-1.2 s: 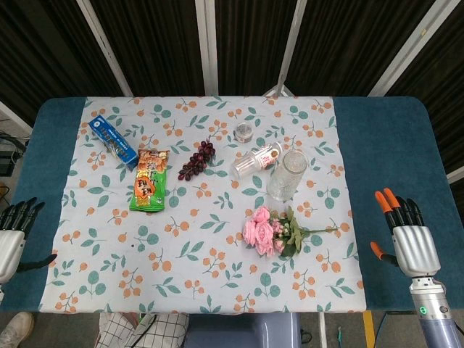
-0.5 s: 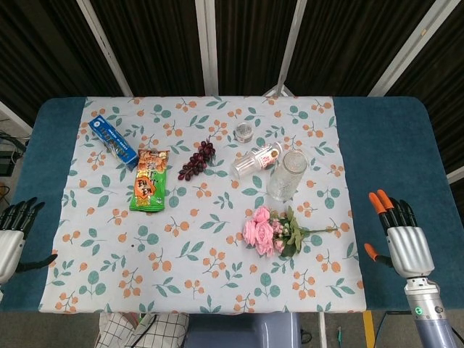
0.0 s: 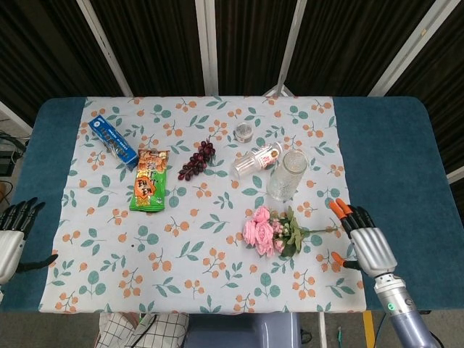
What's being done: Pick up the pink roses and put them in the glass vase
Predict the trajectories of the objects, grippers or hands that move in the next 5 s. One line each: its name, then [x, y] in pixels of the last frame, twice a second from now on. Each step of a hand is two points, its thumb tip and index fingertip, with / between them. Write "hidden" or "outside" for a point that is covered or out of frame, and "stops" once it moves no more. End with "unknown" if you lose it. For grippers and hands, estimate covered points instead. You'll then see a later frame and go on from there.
pink rose bouquet: [276, 232] [276, 232] [276, 234] [291, 215] [316, 181] [343, 118] [323, 98] [322, 92] [327, 100] [323, 111] [314, 124]
right robot hand: [333, 253]/[331, 202] [298, 253]/[291, 206] [283, 253]/[276, 215] [294, 234]/[293, 200] [320, 203]/[328, 167] [326, 141]/[346, 126] [301, 121]/[322, 110] [298, 115]/[320, 104] [303, 123]/[325, 112] [300, 132]/[321, 122] [294, 142]/[312, 131]

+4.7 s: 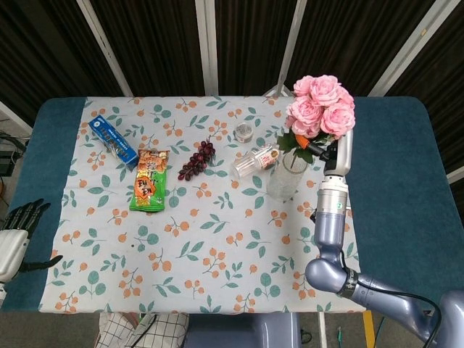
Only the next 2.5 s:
pink rose bouquet: [318, 116] [311, 128] [307, 139] [313, 141] [317, 151] [317, 152]
right robot hand: [297, 136]/[316, 125] [293, 146]/[310, 135] [289, 157]/[305, 145] [290, 159]/[310, 147] [289, 167]/[326, 147] [303, 184]/[341, 154]

